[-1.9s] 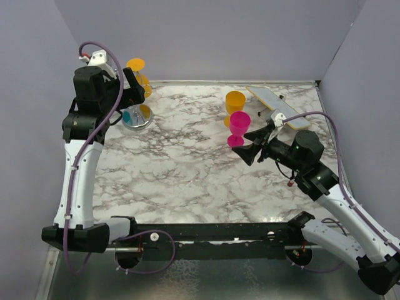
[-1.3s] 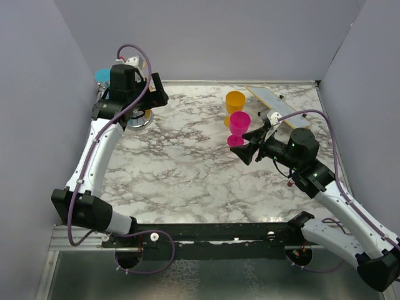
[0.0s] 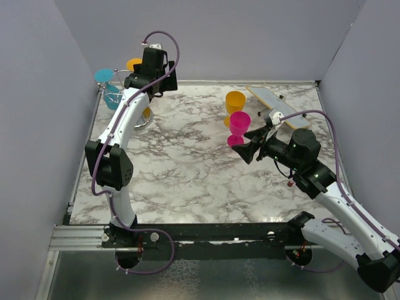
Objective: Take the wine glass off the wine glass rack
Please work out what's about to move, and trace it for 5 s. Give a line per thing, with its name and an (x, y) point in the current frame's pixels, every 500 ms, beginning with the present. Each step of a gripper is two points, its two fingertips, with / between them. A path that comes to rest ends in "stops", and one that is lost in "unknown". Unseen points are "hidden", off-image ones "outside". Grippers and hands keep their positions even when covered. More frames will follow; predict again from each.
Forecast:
orange wine glass: (141, 81) (141, 81) (141, 81) (142, 83) (145, 86) (146, 88) (146, 88) (146, 88) (146, 91) (146, 94) (147, 95)
blue wine glass: (110, 92) (110, 92) (110, 91) (111, 90) (113, 89) (114, 88) (114, 88) (114, 88) (116, 88) (119, 88) (119, 89)
robot's left gripper: (149, 87)/(172, 85) (148, 90)/(170, 88) (142, 90)/(165, 88) (138, 93)/(160, 91) (128, 97)/(151, 95) (115, 103)/(139, 99) (115, 103)/(138, 98) (116, 105)/(138, 101) (107, 112)/(129, 107) (98, 115)/(121, 108) (105, 93)/(130, 86)

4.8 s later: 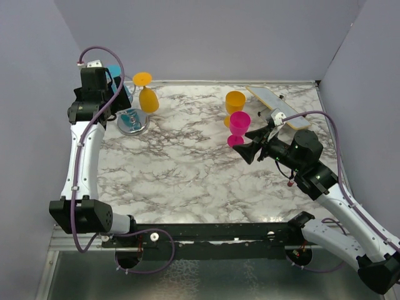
robot's left gripper: (99, 109)/(124, 102) (129, 76)/(154, 72) (132, 72)/(156, 69) (127, 75)/(150, 71) (127, 76)/(150, 72) (134, 70)/(159, 72) (141, 72)/(159, 79) (146, 77)/(158, 84) (143, 75)/(152, 80) (142, 76)/(149, 80) (141, 78)/(145, 80)

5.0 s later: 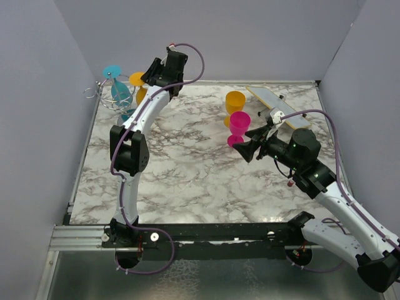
orange wine glass: (143, 94) (143, 94) (144, 94) (149, 92) (157, 87) (166, 79) (177, 66) (186, 74) (204, 102) (204, 117) (204, 127)
robot's left gripper: (141, 78)/(145, 80) (141, 78)/(146, 81) (143, 78)/(147, 80) (144, 77)/(144, 77) (146, 73)/(146, 73) (153, 71)/(154, 71) (154, 59)/(154, 59) (155, 79)/(156, 79) (172, 105)/(173, 105) (174, 121)/(174, 121) (176, 130)/(177, 129)
robot's right gripper: (233, 144)/(245, 133) (233, 143)/(244, 133) (232, 143)/(244, 132) (232, 143)/(243, 133) (232, 143)/(243, 133) (232, 143)/(243, 133) (233, 142)/(244, 131) (234, 144)/(245, 133) (242, 139)/(254, 125) (224, 132)/(229, 118) (214, 134)/(215, 132)

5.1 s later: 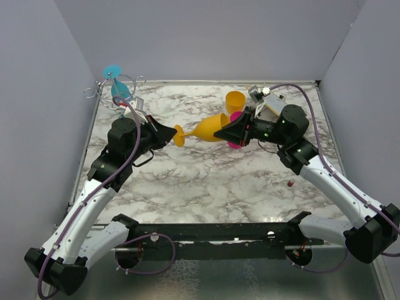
orange wine glass: (204, 129) (214, 139) (247, 148) (250, 148) (247, 151) stops
robot's left gripper: (177, 130)/(177, 130) (166, 132)/(186, 130) (153, 127)/(176, 125) (143, 127)/(167, 124) (144, 127)/(168, 125) (142, 116)/(167, 113) (133, 97)/(160, 94) (140, 77)/(164, 77) (139, 73)/(162, 71) (141, 76)/(163, 74) (137, 83)/(159, 80)
robot's right gripper: (214, 134)/(215, 133) (222, 141)/(223, 141) (243, 149)/(244, 149) (244, 148)/(245, 148) (237, 151)/(242, 149) (234, 146)/(248, 136) (239, 148)/(253, 135) (241, 148)/(256, 135) stops

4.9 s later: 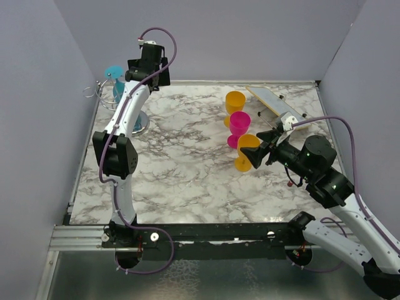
robot's left gripper: (139, 83)/(161, 81) (130, 87)/(153, 85) (121, 99)/(144, 96) (107, 104)/(130, 100) (112, 98)/(135, 94) (114, 92)/(137, 87) (132, 99)/(156, 96) (131, 112)/(154, 111) (121, 112)/(145, 111) (113, 117)/(137, 115) (100, 121)/(124, 118)

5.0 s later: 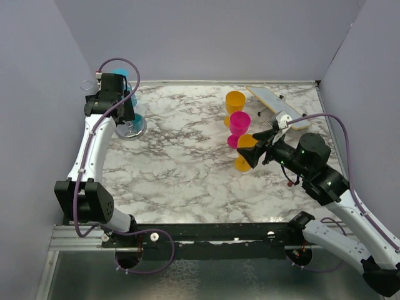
robot's left gripper: (100, 121)/(124, 117) (89, 116)/(115, 109) (123, 77)/(149, 74) (127, 71)/(147, 75) (118, 66)/(136, 70) (114, 68)/(131, 73) (115, 71)/(126, 74) (119, 73)/(125, 75) (122, 73)/(127, 74) (122, 73)/(125, 74) (122, 71)/(122, 71)

